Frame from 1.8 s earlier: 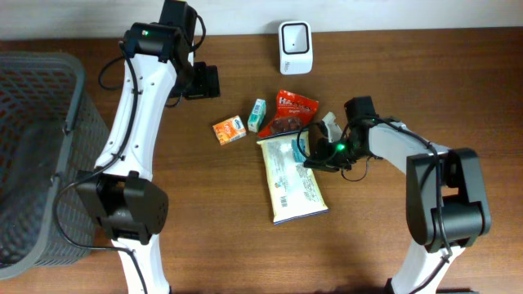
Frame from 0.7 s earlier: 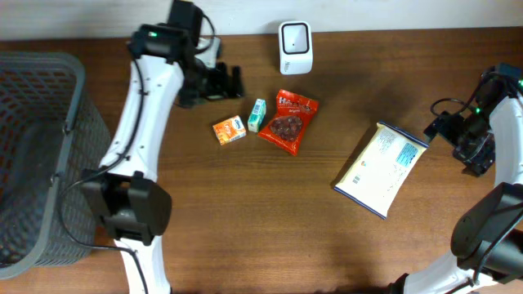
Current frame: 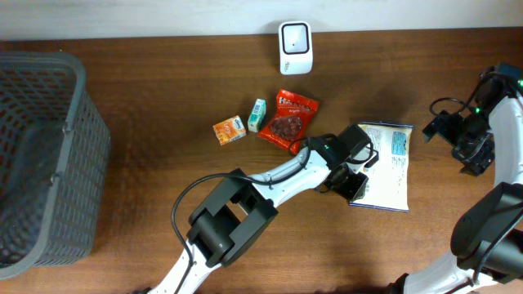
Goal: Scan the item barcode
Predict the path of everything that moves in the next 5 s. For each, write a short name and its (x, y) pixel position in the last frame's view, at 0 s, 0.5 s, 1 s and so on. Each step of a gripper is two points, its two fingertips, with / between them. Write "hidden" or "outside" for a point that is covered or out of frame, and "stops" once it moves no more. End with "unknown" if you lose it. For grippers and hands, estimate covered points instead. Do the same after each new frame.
pale yellow snack bag: (381, 167) (329, 137) (232, 105) (219, 103) (242, 121) (242, 128) (242, 129) (243, 130) (243, 131) (250, 126) (255, 127)
red candy bag: (288, 122) (287, 121) (280, 119) hidden hidden hidden hidden (277, 119) (277, 118) (282, 110) (285, 105)
robot's left gripper: (352, 190)/(362, 195) (293, 148)/(293, 148) (227, 83)/(227, 83) (236, 109)/(236, 109) (272, 137)/(310, 157) (262, 147)/(300, 167) (221, 126)/(263, 130) (137, 109)/(177, 94) (121, 114)/(160, 96) stops
robot's right gripper: (428, 142)/(460, 169) (428, 142)/(460, 169) (428, 142)/(460, 169) (428, 142)/(460, 169) (428, 142)/(460, 169) (422, 137)/(453, 165) (328, 109)/(358, 124) (249, 119)/(283, 116) (219, 129)/(252, 114) (247, 137)/(257, 133) (243, 116)/(276, 102)

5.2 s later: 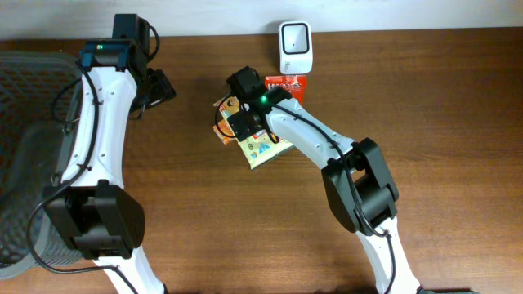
pale yellow snack bag: (256, 131) (257, 125) (290, 136) (293, 158) (287, 145) (294, 66) (338, 46) (403, 78) (469, 109) (482, 115) (482, 115)
robot's left gripper: (121, 116)/(160, 98) (122, 116)/(160, 97) (122, 116)/(160, 97) (127, 113)/(165, 95) (131, 113)/(170, 96) (132, 113)/(171, 96) (132, 113)/(171, 96) (138, 113)/(177, 96) (139, 113)/(178, 96) (143, 113)/(182, 96) (143, 114)/(182, 97)
robot's right gripper: (240, 128)/(270, 112) (257, 107)/(257, 107) (287, 119)/(310, 111) (277, 158)/(314, 153) (283, 151)/(284, 151) (288, 55)/(288, 55) (296, 31)/(296, 31) (467, 62)/(468, 62) (501, 104)/(513, 114) (318, 58)/(344, 64) (284, 93)/(290, 93)

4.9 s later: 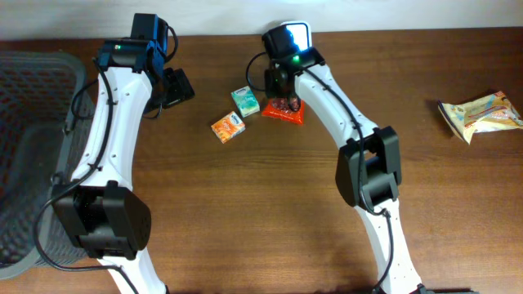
red candy bag: (288, 95) (293, 128) (288, 145) (287, 148) (291, 147) (297, 148) (303, 150) (307, 151) (267, 146) hidden (260, 185)
robot's left gripper: (143, 114)/(182, 97) (144, 114)/(182, 97) (181, 127)/(219, 117) (252, 162)/(281, 162) (269, 161)/(285, 160) (263, 151)/(296, 150) (274, 133)/(294, 132) (287, 139)/(298, 138) (260, 128)/(261, 128) (215, 130)/(215, 130) (285, 165)/(294, 169)
robot's right gripper: (277, 89)/(291, 89) (292, 134)/(292, 134) (308, 111)/(343, 112) (333, 103)/(375, 107) (333, 103)/(375, 107) (335, 103)/(378, 107) (333, 117)/(373, 120) (333, 117)/(373, 121) (334, 117)/(375, 120) (334, 115)/(375, 118) (342, 115)/(382, 120)

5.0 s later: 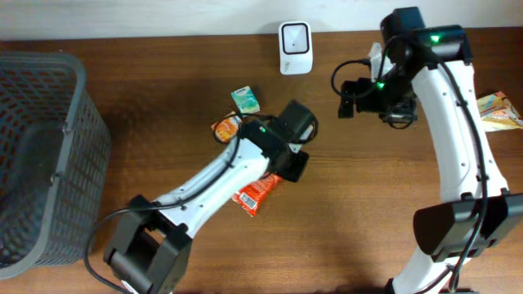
red candy bag: (260, 185) (256, 184) (252, 184) (279, 158) (295, 143) (296, 142) (296, 141) (285, 143) stops
robot's left gripper: (285, 165)/(294, 169) (181, 112)/(203, 109) (165, 117)/(204, 111) (184, 125)/(222, 118) (220, 137)/(257, 136) (221, 136)/(259, 136) (221, 136)/(259, 135) (223, 136)/(260, 136) (251, 151)/(259, 151) (241, 161)/(246, 161) (210, 145)/(249, 142)
robot's right gripper: (342, 115)/(382, 120) (297, 143)/(308, 142) (253, 182)/(253, 182) (294, 139)/(294, 139) (333, 106)/(348, 112) (292, 138)/(302, 139) (322, 122)/(328, 123) (316, 137)/(327, 139) (308, 128)/(308, 128) (323, 142)/(331, 143) (313, 134)/(350, 139)

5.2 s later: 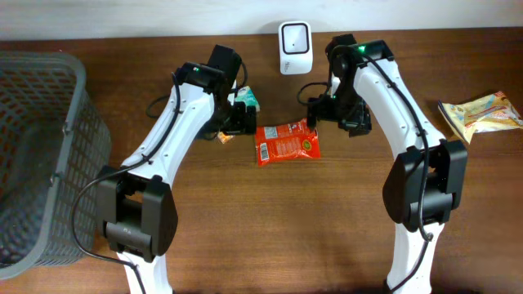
red candy bag: (288, 142) (286, 142) (282, 151) (280, 161) (345, 142) (317, 142) (306, 146) (307, 147) (308, 148) (311, 128) (314, 102)
robot's left gripper: (213, 134)/(251, 131) (196, 144)/(234, 139) (197, 141)/(235, 137) (197, 142)/(234, 137) (197, 142)/(234, 137) (196, 145)/(234, 140) (197, 142)/(234, 138) stops
robot's right gripper: (311, 129)/(348, 135) (286, 115)/(317, 110) (284, 157)/(308, 150) (283, 159)/(284, 159) (359, 116)/(359, 116) (302, 133)/(310, 132) (299, 119)/(336, 122) (306, 136)/(330, 136) (304, 150)/(314, 149) (308, 42)/(308, 42) (319, 41)/(319, 41)

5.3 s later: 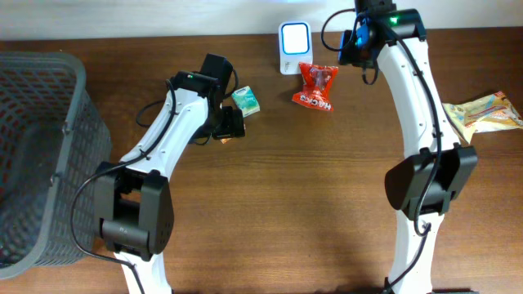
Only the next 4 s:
red candy bag: (315, 87) (315, 86) (490, 122) (500, 150) stops
small orange packet: (228, 127) (228, 127) (228, 127) (228, 127) (228, 127) (257, 158) (272, 169) stops
robot's left gripper: (198, 139)/(235, 134) (198, 139)/(236, 134) (198, 139)/(236, 134) (205, 133)/(242, 129) (210, 116)/(236, 116) (252, 153)/(252, 153) (201, 106)/(240, 105) (181, 106)/(221, 102) (215, 124)/(233, 123)
robot's right gripper: (343, 55)/(369, 58) (317, 92)/(317, 92) (491, 116)/(494, 118) (456, 82)/(480, 115) (392, 72)/(419, 100) (392, 72)/(419, 100) (392, 72)/(419, 100) (392, 72)/(419, 100) (381, 70)/(408, 97)

